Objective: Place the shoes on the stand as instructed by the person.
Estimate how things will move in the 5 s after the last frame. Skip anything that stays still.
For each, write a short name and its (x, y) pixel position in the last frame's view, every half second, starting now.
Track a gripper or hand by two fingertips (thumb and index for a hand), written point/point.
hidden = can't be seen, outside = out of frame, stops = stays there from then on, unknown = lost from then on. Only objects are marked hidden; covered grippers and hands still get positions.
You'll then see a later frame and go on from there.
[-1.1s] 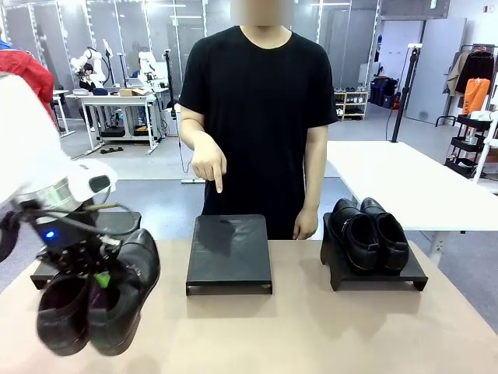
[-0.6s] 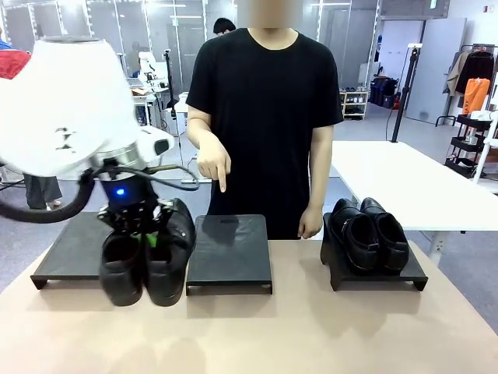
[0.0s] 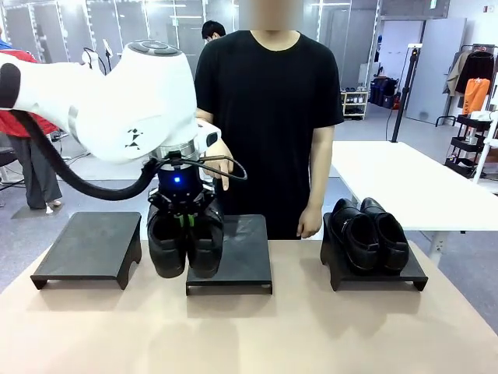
black leather shoe: (167, 231) (194, 217) (204, 217) (209, 225) (211, 233) (211, 236) stops
black leather shoe: (205, 231) (231, 217) (238, 218) (243, 225) (243, 232) (243, 236) stops
human hand on the left: (231, 171)/(226, 189) (233, 169)/(227, 189) (223, 171)/(217, 190) (206, 171)/(201, 191) (196, 171)/(192, 190) (194, 171)/(190, 190) (194, 181)/(189, 199) (191, 208)/(185, 218) (189, 227)/(183, 232) (192, 229)/(186, 234) (194, 230)/(190, 235)
human hand on the right: (298, 235)/(303, 238) (296, 233)/(301, 235) (293, 232)/(298, 235) (277, 230)/(282, 233) (270, 229)/(276, 231) (269, 229)/(274, 231) (271, 231)/(276, 233) (273, 233)/(279, 236) (276, 235)/(281, 237) (279, 236)/(284, 238) (282, 237)/(287, 239)
robot's left gripper: (193, 222)/(187, 222) (217, 211)/(212, 211) (225, 213)/(220, 213) (231, 220)/(226, 220) (231, 228)/(227, 228) (231, 231)/(227, 231) (238, 231)/(221, 232) (245, 227)/(215, 228) (245, 222)/(212, 223) stops

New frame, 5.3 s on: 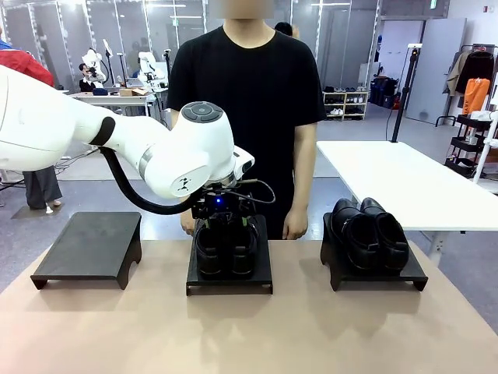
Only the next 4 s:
robot's left gripper: (244, 223)/(211, 224) (244, 223)/(212, 224) (248, 204)/(215, 208) (174, 187)/(145, 206) (66, 204)/(51, 236) outside outside stops

